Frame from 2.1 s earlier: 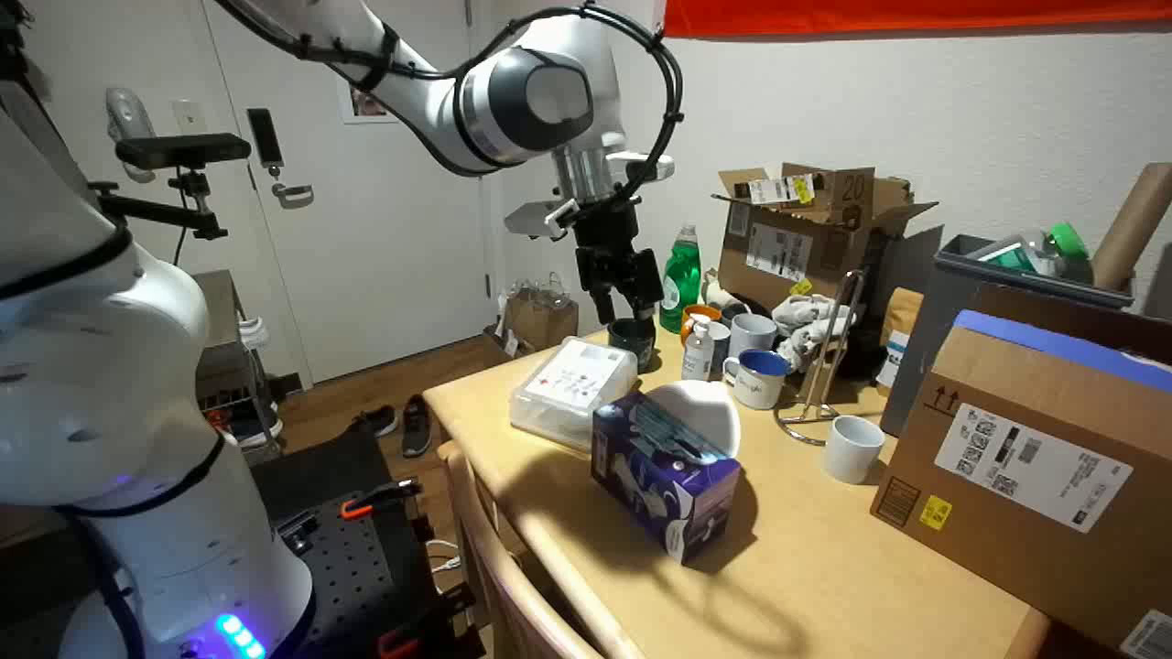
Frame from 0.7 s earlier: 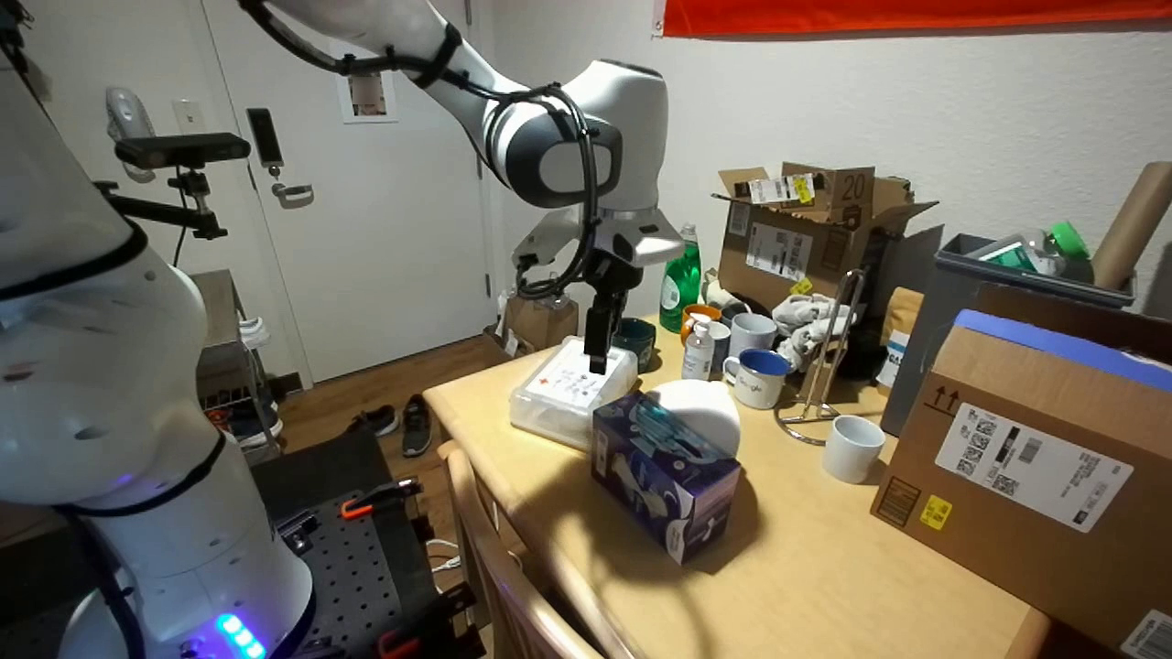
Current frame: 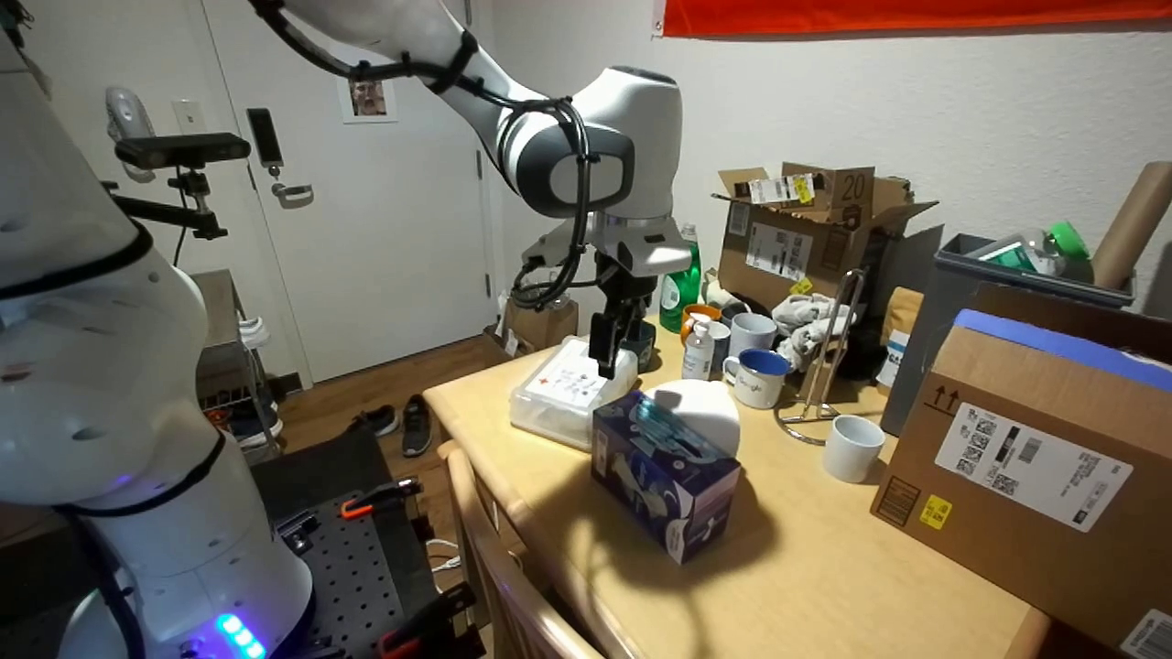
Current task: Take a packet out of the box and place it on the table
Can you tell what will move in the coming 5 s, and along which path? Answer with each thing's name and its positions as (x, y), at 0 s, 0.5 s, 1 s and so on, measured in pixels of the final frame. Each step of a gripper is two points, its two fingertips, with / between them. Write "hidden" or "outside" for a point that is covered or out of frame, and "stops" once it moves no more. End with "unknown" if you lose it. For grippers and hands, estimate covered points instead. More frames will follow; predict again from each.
gripper: (609, 376)/(632, 340) (626, 387)/(646, 365) (644, 398)/(648, 395) (657, 436)/(672, 424) (674, 427)/(680, 423) (672, 432)/(681, 426) stops

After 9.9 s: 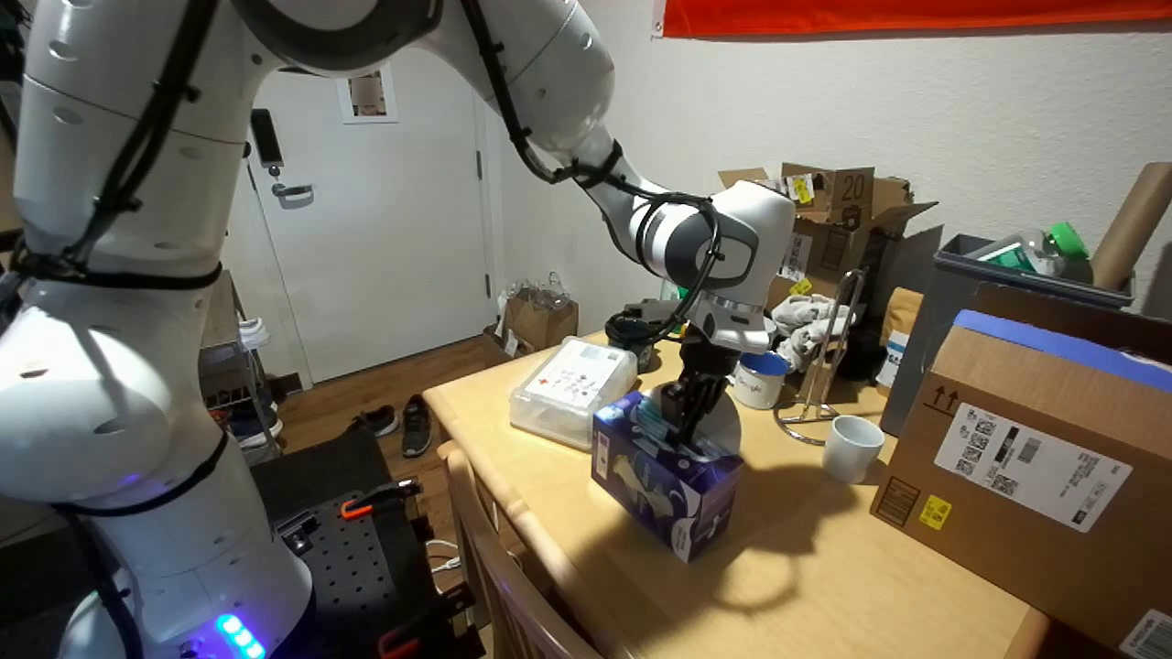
gripper: (673, 445)/(684, 439) (678, 446)/(682, 444) (671, 447)/(691, 437) (675, 446)/(683, 442) (674, 446)/(684, 441) (677, 443)/(682, 440) (677, 443)/(679, 442) (672, 445)/(681, 440) (678, 441)/(678, 441) (681, 440)/(681, 440) (690, 422)/(690, 422)

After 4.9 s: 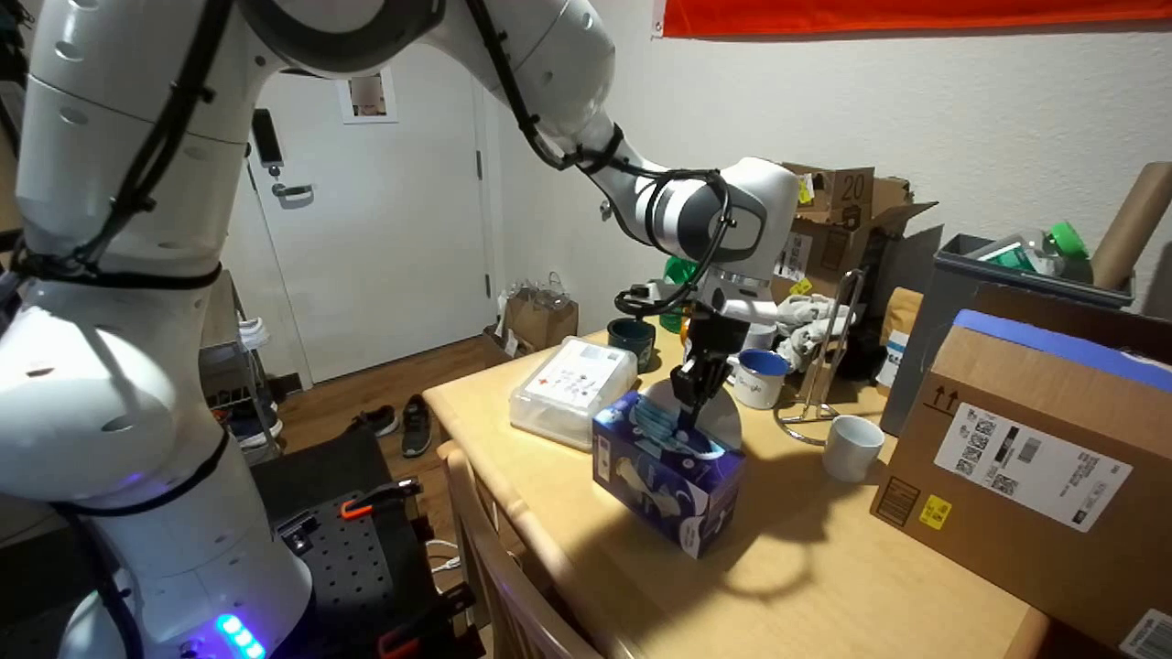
blue packet: (681, 458) (702, 456) (709, 477) (710, 476) (702, 469) (684, 458) (688, 441) (713, 398) (742, 354) (767, 404) (773, 481)
purple cardboard box: (668, 472) (691, 471) (698, 488) (700, 485) (693, 478) (675, 469) (667, 464) stops
white bowl: (694, 419) (708, 416) (722, 433) (724, 433) (712, 425) (691, 414) (680, 409) stops
gripper: (686, 426)/(686, 426) (705, 418)/(706, 417) (718, 447)/(719, 446) (723, 447)/(724, 447) (716, 431)/(717, 431) (679, 432)/(680, 431) (674, 400)/(675, 400) (699, 360)/(700, 359) (711, 293)/(712, 292) (740, 349)/(741, 349) (758, 427)/(759, 427)

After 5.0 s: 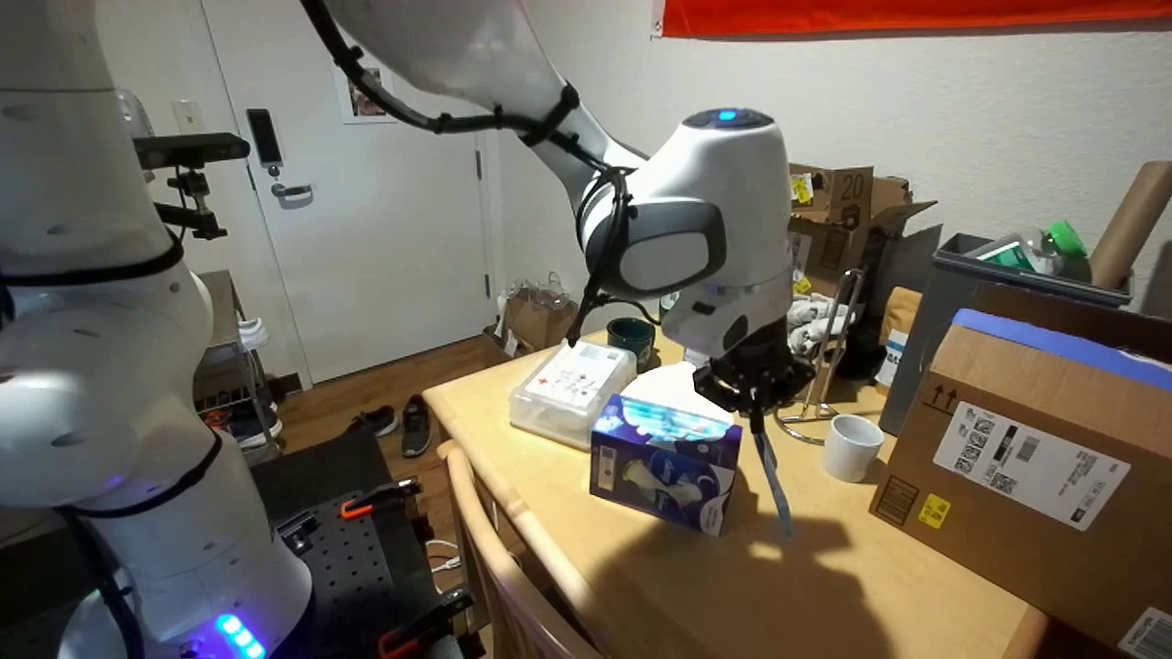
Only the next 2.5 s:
blue packet: (773, 481) (777, 556) (787, 569) (807, 594) (805, 606) (800, 608)
gripper: (758, 427)/(759, 427) (766, 499)/(767, 499) (777, 517)/(778, 517) (783, 553)/(785, 553) (730, 529)/(753, 529) (677, 479)/(732, 465)

